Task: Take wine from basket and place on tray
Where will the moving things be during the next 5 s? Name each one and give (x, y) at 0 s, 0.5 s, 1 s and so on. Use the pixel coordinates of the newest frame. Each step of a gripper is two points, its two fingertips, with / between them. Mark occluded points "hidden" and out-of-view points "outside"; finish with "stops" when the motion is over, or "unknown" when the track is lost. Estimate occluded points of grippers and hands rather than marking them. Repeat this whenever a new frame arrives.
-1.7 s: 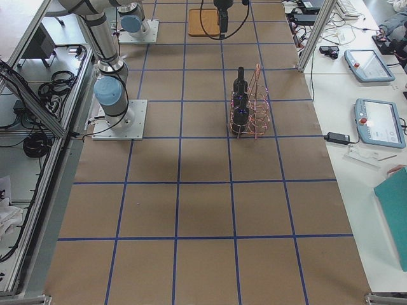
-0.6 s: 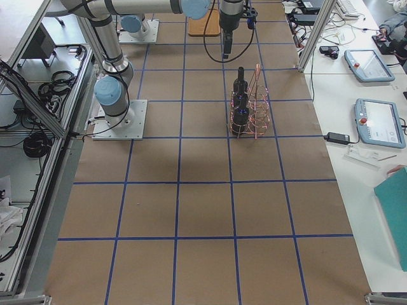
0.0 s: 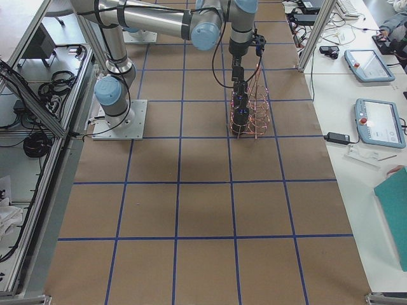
dark wine bottle: (240, 104) (240, 104) (240, 104) (236, 96) (228, 81) (220, 66) (214, 55) (212, 50) (209, 45) stops
robot's right gripper: (235, 68)/(234, 80) (240, 79)/(239, 91) (241, 82)/(240, 93) (240, 86)/(240, 92) (241, 82)/(241, 87) (228, 49)/(228, 53) (206, 21)/(204, 26) (206, 19)/(205, 23) (208, 25)/(206, 29) (207, 28)/(205, 31) (215, 18)/(211, 27)

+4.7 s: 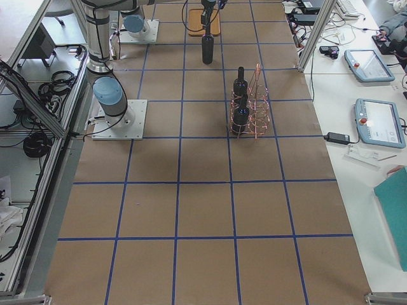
dark wine bottle: (207, 46) (207, 46) (207, 46) (207, 46) (207, 46) (207, 46) (207, 46) (207, 46) (208, 45) (209, 43) (210, 34)
robot's left gripper: outside outside outside outside (211, 1)/(209, 9) (211, 15)/(208, 23) (211, 24)/(208, 31) (209, 27)/(208, 32) (209, 28)/(208, 31) (210, 27)/(209, 30) (214, 13)/(213, 16)
robot's right gripper: (208, 25)/(205, 30) (225, 18)/(222, 30) (220, 27)/(220, 40) stops

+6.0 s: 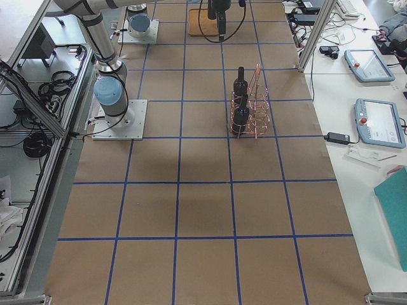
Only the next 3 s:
dark wine bottle: (212, 5) (208, 7) (206, 8) stops

